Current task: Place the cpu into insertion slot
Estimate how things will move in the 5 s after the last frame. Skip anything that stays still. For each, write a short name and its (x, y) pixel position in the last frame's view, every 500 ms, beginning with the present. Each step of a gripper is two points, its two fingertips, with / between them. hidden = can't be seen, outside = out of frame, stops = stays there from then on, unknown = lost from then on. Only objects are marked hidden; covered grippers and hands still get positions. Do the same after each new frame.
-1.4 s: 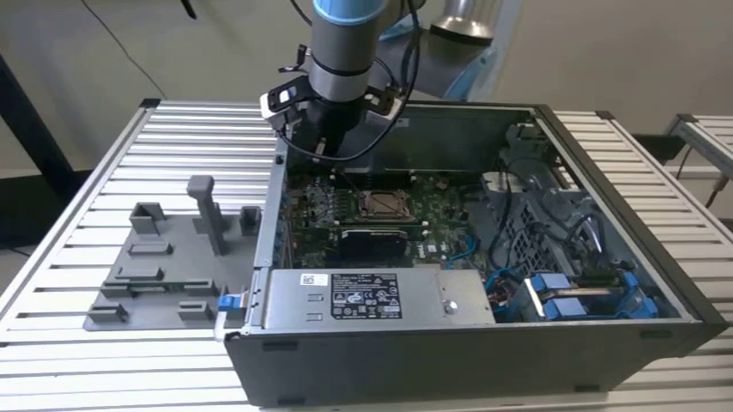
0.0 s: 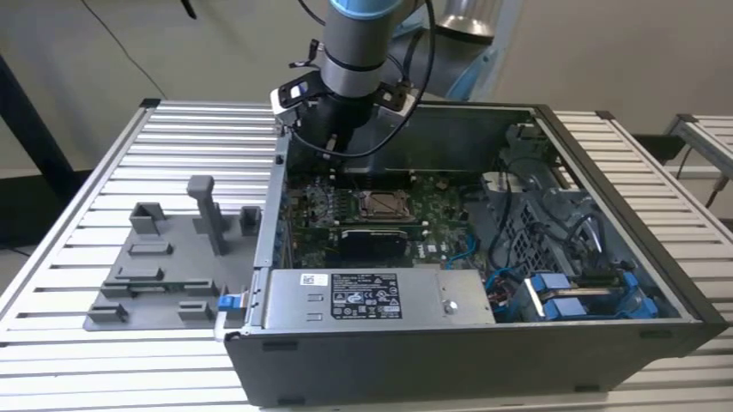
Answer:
small square cpu chip: (330, 149) (331, 148) (331, 147) (334, 147) (343, 147) (355, 147) (366, 147) stops
gripper: (333, 170)/(333, 169) (331, 168)/(331, 168) (332, 167)/(332, 167) (336, 167)/(336, 166) (345, 165)/(345, 165) (355, 164)/(355, 164) (365, 164)/(365, 163) stops

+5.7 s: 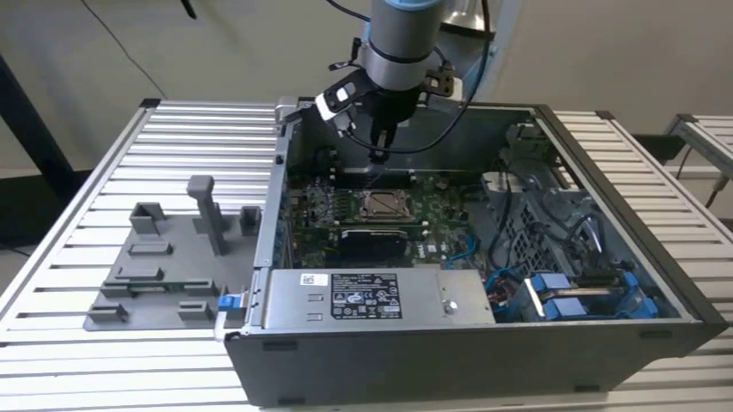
small square cpu chip: (379, 147) (381, 147) (381, 147) (379, 147) (375, 147) (373, 147) (369, 148) (365, 148) (363, 150) (362, 152) (359, 156)
gripper: (380, 163)/(380, 163) (380, 159)/(380, 159) (378, 156)/(378, 156) (379, 157)/(379, 156) (376, 157)/(376, 157) (376, 158)/(376, 157) (373, 158)/(373, 158) (366, 159)/(367, 159) (366, 160)/(366, 160) (365, 165)/(365, 164) (362, 169)/(362, 169)

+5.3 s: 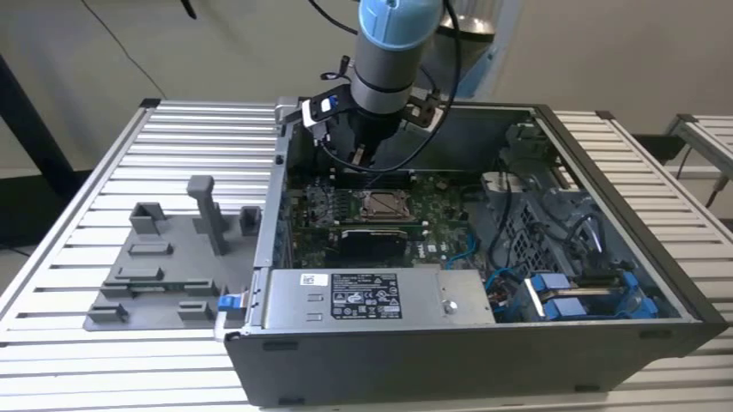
small square cpu chip: (357, 159) (357, 159) (357, 161) (356, 164) (355, 168) (354, 172) (353, 175) (351, 178) stops
gripper: (362, 170)/(362, 170) (362, 170)/(362, 170) (362, 173)/(362, 173) (361, 178)/(361, 177) (360, 181)/(360, 181) stops

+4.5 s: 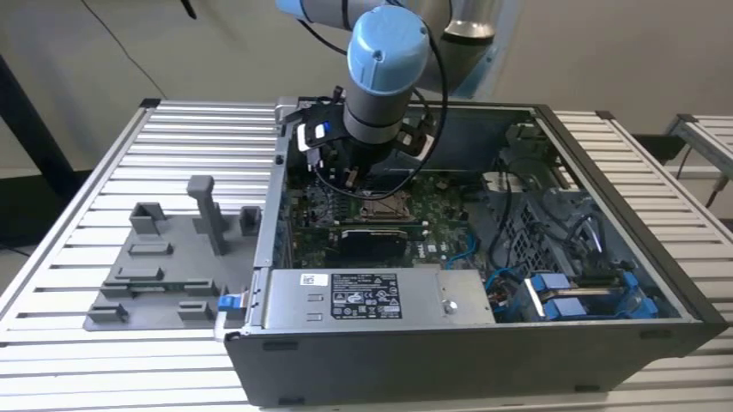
small square cpu chip: (350, 181) (352, 182) (353, 182) (354, 183) (355, 183) (357, 184) (359, 184) (360, 184) (362, 185) stops

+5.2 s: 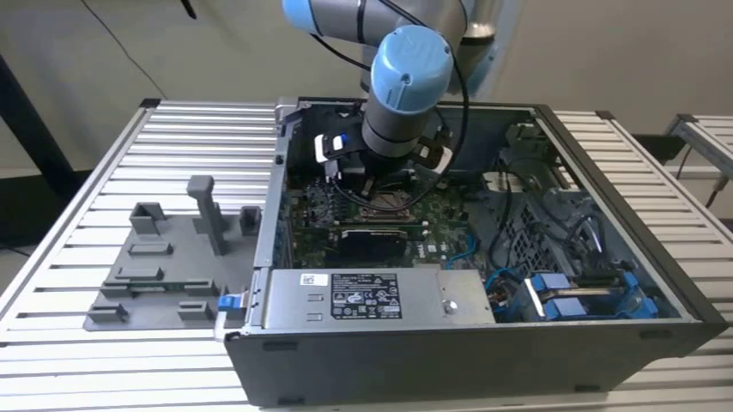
gripper: (373, 190)/(373, 190) (376, 189)/(376, 189) (379, 189)/(379, 189) (381, 189)/(381, 188) (382, 188)/(382, 188) (383, 187)/(383, 186) (376, 185)/(376, 185) (367, 182)/(367, 182) (361, 179)/(361, 179) (358, 182)/(358, 182) (355, 183)/(355, 182)

